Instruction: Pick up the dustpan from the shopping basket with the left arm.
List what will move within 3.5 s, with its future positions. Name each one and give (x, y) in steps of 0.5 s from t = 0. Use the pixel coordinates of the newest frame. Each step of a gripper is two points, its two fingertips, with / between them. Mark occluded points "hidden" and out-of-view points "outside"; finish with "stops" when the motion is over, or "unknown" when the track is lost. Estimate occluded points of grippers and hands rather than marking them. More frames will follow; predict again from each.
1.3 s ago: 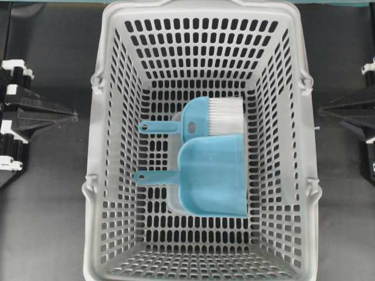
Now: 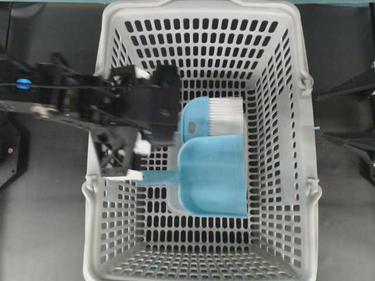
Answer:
blue dustpan: (203, 176) (203, 176) (202, 177) (209, 172) (217, 166) (225, 159) stops
robot's left gripper: (164, 134)/(162, 147) (171, 149)/(165, 191) (164, 163)/(163, 186) (179, 159)/(178, 178) (180, 150)/(180, 170) stops

